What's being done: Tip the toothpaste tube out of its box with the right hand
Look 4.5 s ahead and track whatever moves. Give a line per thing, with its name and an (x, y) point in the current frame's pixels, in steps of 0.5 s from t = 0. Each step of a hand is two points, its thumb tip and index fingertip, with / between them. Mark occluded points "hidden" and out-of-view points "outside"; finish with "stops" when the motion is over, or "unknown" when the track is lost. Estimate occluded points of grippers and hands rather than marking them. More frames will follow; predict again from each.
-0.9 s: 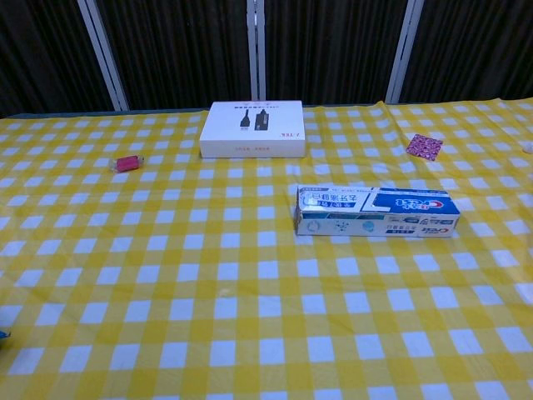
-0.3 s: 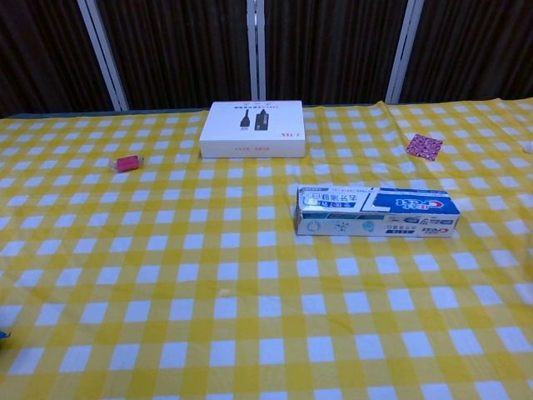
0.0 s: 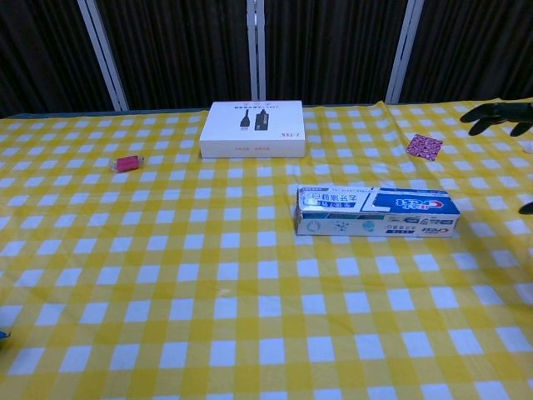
blue and white toothpaste box: (376, 212) (376, 212) (376, 210) (377, 187) (405, 130) (433, 65) (451, 35) (452, 88) (425, 186) (409, 226)
toothpaste tube: hidden hidden hidden hidden hidden hidden (320, 161) (303, 164) stops
right robot hand: (520, 211)/(461, 119) (421, 217)/(381, 149) (399, 215)/(376, 181) (402, 194)/(381, 161) (435, 134)/(409, 86) (478, 54)/(444, 21) (507, 15)/(474, 0) (498, 79)/(466, 49) (484, 172)/(435, 115) (508, 191)/(443, 103)

